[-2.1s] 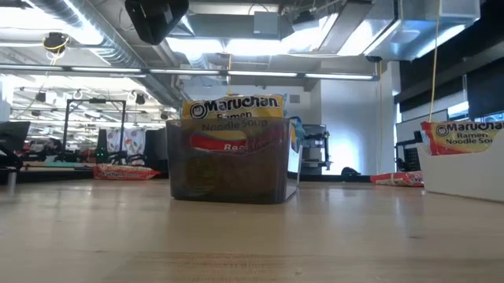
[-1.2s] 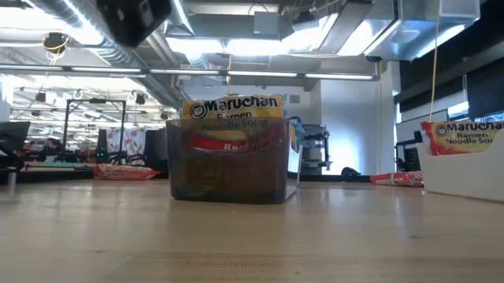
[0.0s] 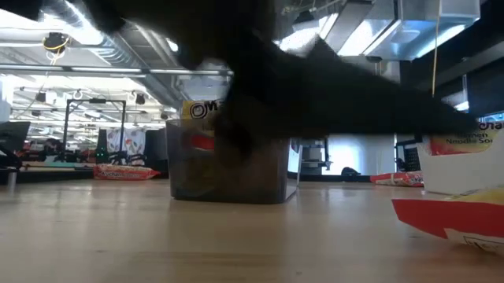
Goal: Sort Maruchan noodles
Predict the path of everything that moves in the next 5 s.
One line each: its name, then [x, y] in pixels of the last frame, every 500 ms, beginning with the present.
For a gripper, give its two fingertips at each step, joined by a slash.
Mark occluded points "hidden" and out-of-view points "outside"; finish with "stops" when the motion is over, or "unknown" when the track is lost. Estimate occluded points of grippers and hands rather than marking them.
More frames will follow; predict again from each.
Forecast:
red and yellow Maruchan ramen packet: [469, 222] [469, 223] [467, 221] [462, 215] [458, 209] [445, 144] [429, 69] [406, 16] hidden hidden [315, 9]
left gripper: [478, 127]/[469, 119] [466, 195]/[490, 169] [462, 234]/[502, 197] [470, 233]/[502, 195] [477, 231]/[502, 193] outside outside outside outside outside outside

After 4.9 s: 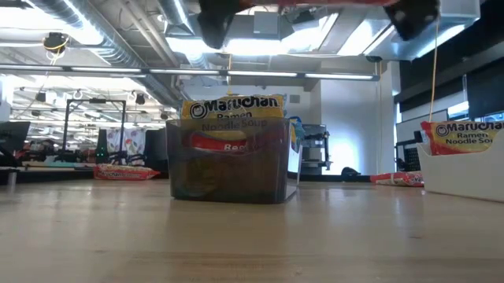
red and yellow Maruchan ramen packet: [315, 2] [317, 38] [317, 46] [318, 46] [380, 40] [432, 44] [446, 85] [459, 125] [476, 147] [480, 149] [480, 149]
left gripper: outside [316, 33]/[311, 27] [313, 55]/[310, 46] [313, 53]/[310, 44] [293, 53]/[297, 29] [277, 53]/[287, 18] [278, 53]/[288, 19] [279, 53]/[289, 20] [280, 51]/[290, 17] stops
right gripper: outside outside outside [313, 20]/[323, 16] [373, 24]/[382, 19] [426, 36]/[433, 30] [452, 78]/[454, 72] [478, 120]/[474, 113] [488, 140]/[477, 128] [482, 118]/[471, 119] [410, 113]/[403, 112]

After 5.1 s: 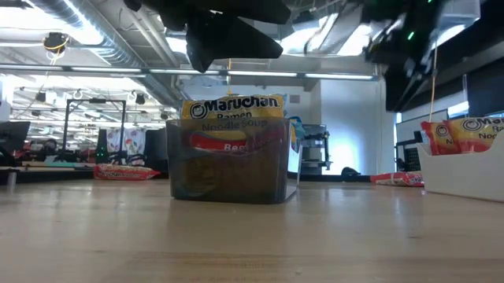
red and yellow Maruchan ramen packet: [401, 179] [393, 179] [385, 179] [377, 179] [367, 182] [409, 190] [420, 205] [432, 220] [403, 215] [374, 211] [387, 214]
left gripper: [282, 51]/[291, 16] [282, 52]/[291, 18] [283, 53]/[291, 20] [282, 52]/[289, 19] [277, 46]/[279, 6] [235, 9]/[224, 2] [348, 81]/[337, 72] [461, 153]/[449, 141] [366, 145]/[390, 120] [272, 138]/[331, 98] [283, 203]/[296, 172]
right gripper: [396, 112]/[389, 110] [388, 133]/[382, 132] [379, 154]/[374, 154] [370, 172]/[366, 172] [360, 172]/[355, 172] [390, 175]/[383, 175] [439, 169]/[430, 168] [488, 164]/[477, 162] [455, 136]/[439, 136] [421, 108]/[400, 110] outside

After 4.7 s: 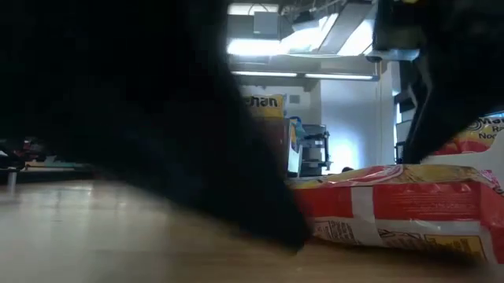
red and yellow Maruchan ramen packet: [374, 211] [396, 216] [409, 219] [413, 221] [418, 224] [420, 210] [429, 157] [460, 65] [483, 50] [491, 94] [493, 123]
left gripper: [303, 242]/[295, 208] [270, 176]/[296, 148] [271, 154]/[332, 135] [319, 196]/[392, 207] [348, 222]/[405, 261] [348, 226]/[409, 256] [310, 185]/[369, 179] outside outside outside outside
right gripper: [411, 165]/[403, 162] outside outside [401, 172]/[386, 176] [413, 183]/[389, 178] [420, 149]/[391, 145] [437, 83]/[409, 74] outside [498, 33]/[490, 28] [500, 63]/[491, 56] [501, 95]/[491, 89]

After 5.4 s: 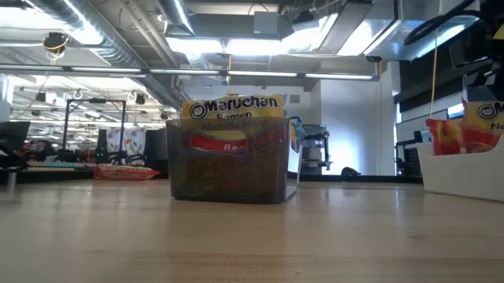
red and yellow Maruchan ramen packet: [476, 149] [471, 149] [468, 149] [468, 149] [468, 149] [468, 149] [468, 149] [463, 150] stops
red and yellow Maruchan ramen packet: [490, 138] [486, 145] [484, 146] [485, 146] [486, 145] [490, 147] [491, 149] [481, 149] stops
right gripper: [501, 112]/[488, 106] [500, 128]/[481, 118] [502, 131]/[477, 119] [502, 123]/[477, 117] [495, 113]/[475, 114] [489, 116]/[476, 114] [486, 120]/[475, 117] [479, 120]/[470, 118] [472, 123]/[464, 115] [472, 103]/[464, 97] [438, 84]/[433, 79]

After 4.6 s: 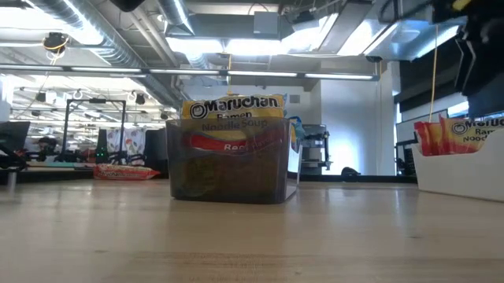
red and yellow Maruchan ramen packet: [125, 172] [125, 172] [125, 172] [125, 172] [125, 172] [116, 174] [108, 176] [66, 184] [40, 193] [77, 203] [113, 212]
left gripper: outside outside [149, 86]/[156, 89] [128, 143]/[140, 145] [127, 165]/[131, 165] [117, 167]/[121, 167] [109, 167]/[116, 167] outside outside outside outside
right gripper: [472, 97]/[465, 93] [430, 80]/[425, 75] [387, 63]/[385, 57] [386, 66]/[383, 61] [384, 64]/[382, 59] [384, 64]/[382, 59] [386, 66]/[383, 61] [393, 70]/[390, 64] [392, 72]/[389, 66] [360, 69]/[357, 63] [328, 67]/[325, 60]

